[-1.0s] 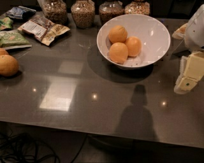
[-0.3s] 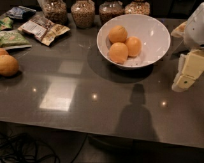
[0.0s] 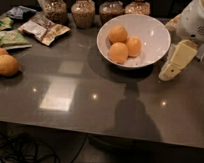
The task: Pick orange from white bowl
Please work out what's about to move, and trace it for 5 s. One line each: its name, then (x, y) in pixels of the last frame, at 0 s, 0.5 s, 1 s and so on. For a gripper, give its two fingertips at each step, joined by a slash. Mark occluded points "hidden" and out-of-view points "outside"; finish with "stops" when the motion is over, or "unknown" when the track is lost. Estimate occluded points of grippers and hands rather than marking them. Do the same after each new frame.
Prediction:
robot gripper: (162, 78)/(166, 27) (139, 54)/(153, 19) (131, 45)/(148, 16) (124, 38)/(142, 12) (117, 32)/(134, 12) (113, 31)/(128, 15) (111, 32)/(124, 18) (110, 33)/(122, 20) (109, 35)/(121, 23) (109, 38)/(120, 26) (109, 39)/(119, 26)

